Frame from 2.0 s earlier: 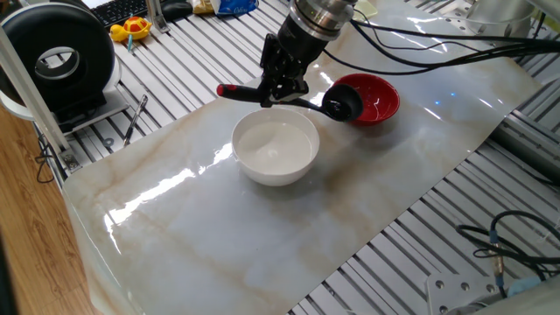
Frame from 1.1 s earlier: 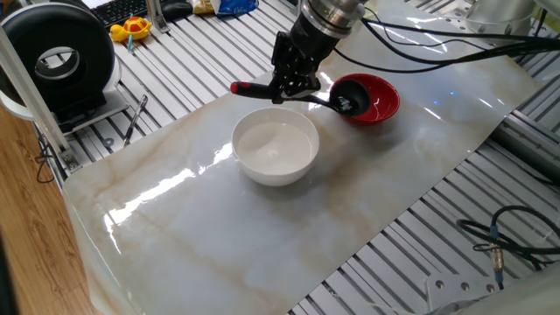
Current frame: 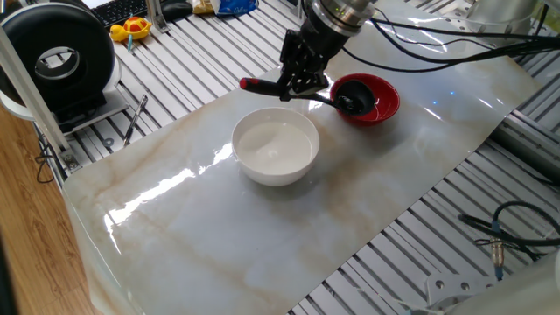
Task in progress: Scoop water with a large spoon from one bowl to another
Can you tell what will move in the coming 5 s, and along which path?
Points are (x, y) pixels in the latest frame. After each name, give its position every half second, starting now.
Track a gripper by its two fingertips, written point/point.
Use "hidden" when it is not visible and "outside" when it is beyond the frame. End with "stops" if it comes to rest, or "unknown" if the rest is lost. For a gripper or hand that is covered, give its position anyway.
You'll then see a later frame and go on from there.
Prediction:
black ladle with red-tipped handle: (316, 94) (323, 93) (326, 93) (332, 91) (336, 90) (339, 91) (345, 95) (349, 94) (351, 96) stops
gripper: (280, 95)/(279, 95) (286, 94)/(286, 94) (287, 94)/(287, 93) (296, 93)/(296, 93) (298, 92)/(298, 92) (302, 91)/(302, 91) (307, 96)/(307, 96) (312, 96)/(312, 96) (314, 97)/(314, 96) stops

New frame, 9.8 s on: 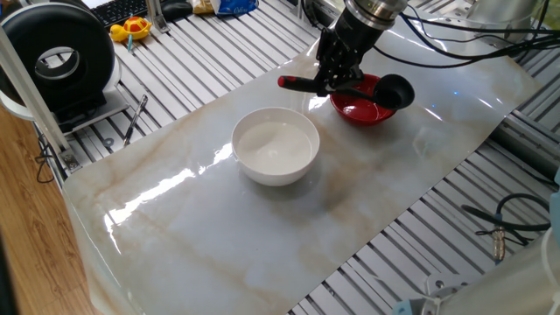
black ladle with red-tipped handle: (354, 88) (354, 88) (354, 88) (354, 88) (354, 88) (354, 88) (354, 87) (350, 87) (346, 86) (345, 84) (341, 85)

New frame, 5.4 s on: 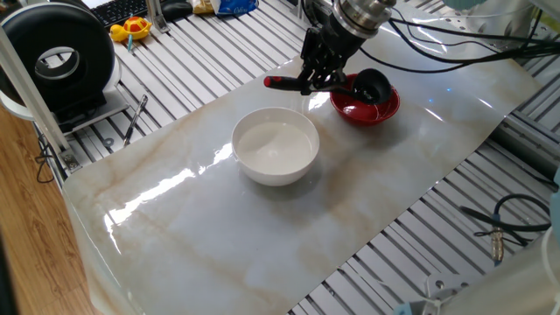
black ladle with red-tipped handle: (336, 86) (336, 86) (335, 86) (331, 88) (328, 90) (329, 91) (328, 93) (328, 96) (328, 98) (331, 99) (335, 99)
gripper: (301, 90)/(300, 89) (303, 92)/(303, 91) (299, 92)/(299, 91) (294, 93)/(294, 93) (293, 94)/(293, 94) (294, 95)/(294, 95) (295, 97)/(295, 96) (294, 98)/(294, 98) (293, 101)/(293, 101) (297, 102)/(297, 102) (304, 107)/(299, 96)

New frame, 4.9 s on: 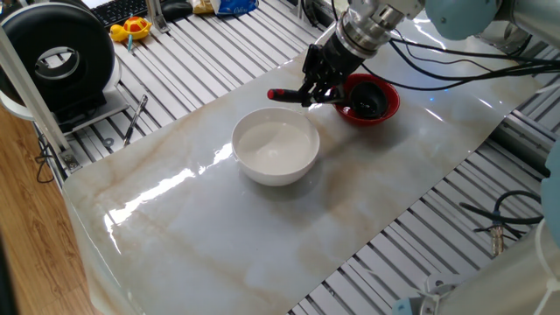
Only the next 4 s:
gripper: (302, 106)/(299, 98) (307, 106)/(300, 92) (307, 105)/(300, 91) (313, 96)/(311, 91) (335, 83)/(335, 83) (349, 75)/(349, 74) (354, 75)/(354, 74) (359, 75)/(359, 75) (346, 80)/(346, 80)

